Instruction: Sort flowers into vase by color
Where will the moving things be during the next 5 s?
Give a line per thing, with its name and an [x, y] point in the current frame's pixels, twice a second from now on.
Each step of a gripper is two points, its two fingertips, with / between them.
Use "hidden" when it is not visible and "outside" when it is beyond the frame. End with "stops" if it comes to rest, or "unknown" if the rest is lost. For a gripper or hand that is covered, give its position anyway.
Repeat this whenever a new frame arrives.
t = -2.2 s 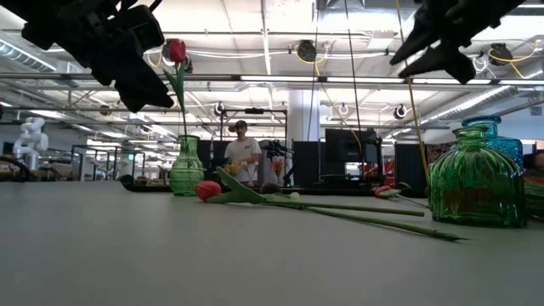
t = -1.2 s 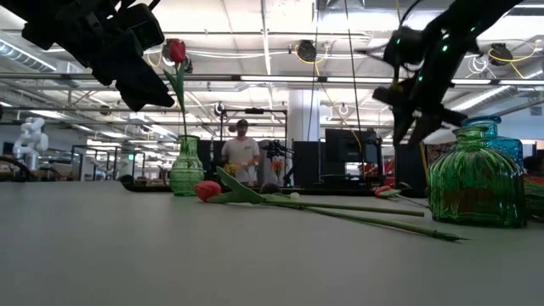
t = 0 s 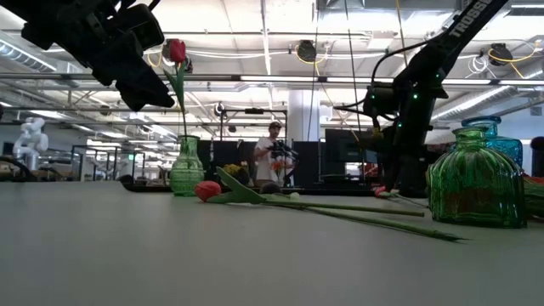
small red tulip: [394, 195] [394, 195] [394, 195] [394, 195] [394, 195] [394, 196] [386, 195] [376, 194] [374, 194] [368, 187] [351, 152]
robot's left gripper: [173, 104]/[166, 93] [173, 105]/[166, 93] [173, 105]/[166, 93] [173, 105]/[166, 93] [173, 104]/[166, 93] [173, 105]/[166, 93] [173, 105]/[166, 93] [173, 105]/[166, 93] [173, 105]/[166, 93] [177, 100]/[170, 88] [192, 75]/[186, 61]
robot's right gripper: [386, 191]/[399, 193] [388, 192]/[401, 194] [393, 194]/[405, 196] [392, 194]/[401, 195] [388, 199]/[397, 201] [388, 198]/[397, 200] [392, 197]/[392, 197] [392, 199]/[394, 199] [394, 203]/[394, 203] [390, 194]/[390, 194] [369, 162]/[369, 162]

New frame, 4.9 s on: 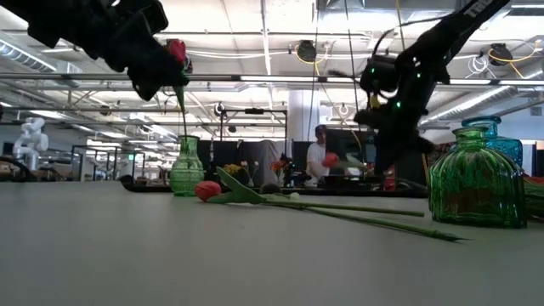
small red tulip: [355, 166] [334, 96] [319, 65] [306, 44] [295, 31] [284, 23] [282, 23] [282, 25] [284, 26] stops
robot's left gripper: [188, 82]/[183, 68] [204, 47]/[198, 31] [211, 18]/[204, 3] outside outside outside outside outside outside outside outside
robot's right gripper: [375, 172]/[375, 172] [347, 107]/[347, 107] [326, 37]/[326, 38] [306, 5]/[306, 5] [280, 19]/[280, 19] outside outside outside [277, 5]/[277, 5] outside [279, 5]/[279, 5]

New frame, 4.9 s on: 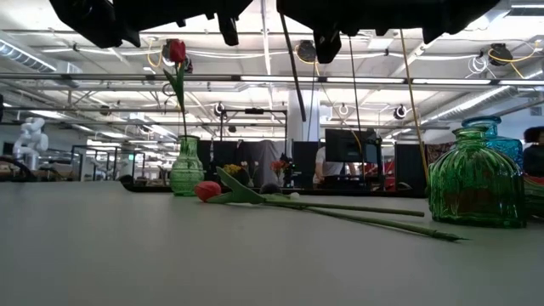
small red tulip: [285, 28] [283, 29] [270, 20] [236, 15] [200, 7] [185, 4] [191, 19] [196, 34] [201, 49] [209, 71] [209, 75]
robot's left gripper: outside outside outside outside outside outside outside [205, 6]/[205, 5] [204, 43]/[204, 43] [212, 64]/[212, 64] [211, 70]/[211, 69]
robot's right gripper: [279, 5]/[279, 5] [279, 5]/[278, 10] [280, 16]/[278, 30] [281, 22]/[279, 37] [285, 28]/[282, 43] [285, 29]/[282, 44] [286, 30]/[283, 45] [287, 35]/[284, 49] stops

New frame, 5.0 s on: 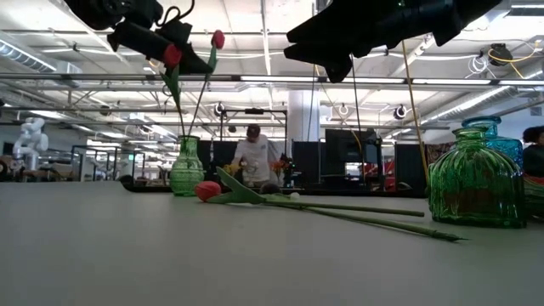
small red tulip: [209, 75] [209, 75] [209, 87] [209, 99] stops
robot's left gripper: [211, 70]/[211, 69] [211, 70]/[211, 69] [205, 59]/[207, 55] [198, 44]/[200, 40] [184, 23]/[186, 18] [170, 26]/[170, 18] [153, 31]/[149, 22] [158, 56]/[153, 46] [167, 51]/[161, 41] [168, 33]/[161, 21] [172, 33]/[164, 21]
robot's right gripper: [288, 38]/[285, 52] [288, 38]/[285, 52] [289, 42]/[286, 55] [289, 43]/[286, 56] [289, 43]/[286, 56] [294, 55]/[291, 68] [306, 94]/[306, 104] [303, 126]/[305, 135] [292, 170]/[295, 176] [300, 186]/[304, 192] [320, 201]/[324, 207]

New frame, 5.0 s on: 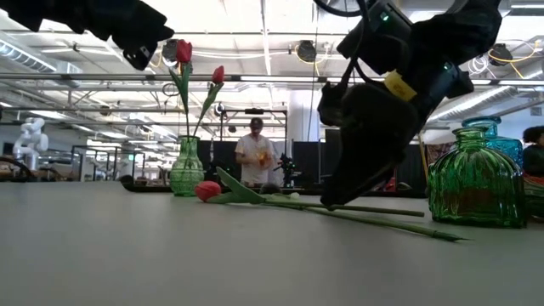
red tulip with broad leaves: [259, 198] [259, 198] [234, 197] [244, 169] [255, 134] [270, 93] [269, 32] [303, 23] [314, 22] [321, 21] [320, 25]
robot's left gripper: [172, 33]/[164, 21] [172, 9]/outside outside outside outside outside outside outside outside outside outside
robot's right gripper: [320, 201]/[324, 207] [329, 208]/[332, 212] [335, 212]/[335, 213] [333, 207]/[333, 207] [320, 153]/[320, 153] [331, 116]/[331, 116] [309, 63]/[309, 63] [293, 12]/[293, 12] outside outside [295, 2]/[295, 2]

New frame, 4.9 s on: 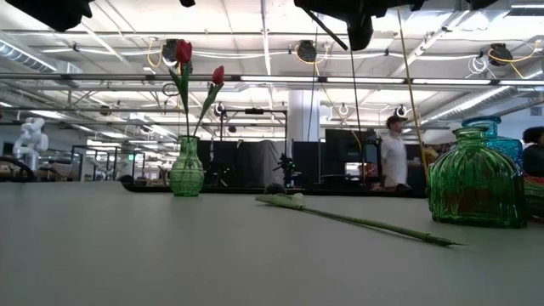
red tulip with broad leaves: [322, 25] [313, 26] [309, 27] [310, 28] [311, 29] [294, 27] [252, 34] [225, 30] [197, 25] [187, 12] [163, 14]
robot's right gripper: [296, 2]/[296, 2] [283, 9]/[283, 9] [283, 1]/[283, 1] [283, 1]/[283, 1] [283, 1]/[283, 1] outside/[284, 8] outside/[284, 10] [285, 11]/[287, 30] [286, 18]/[288, 36] stops

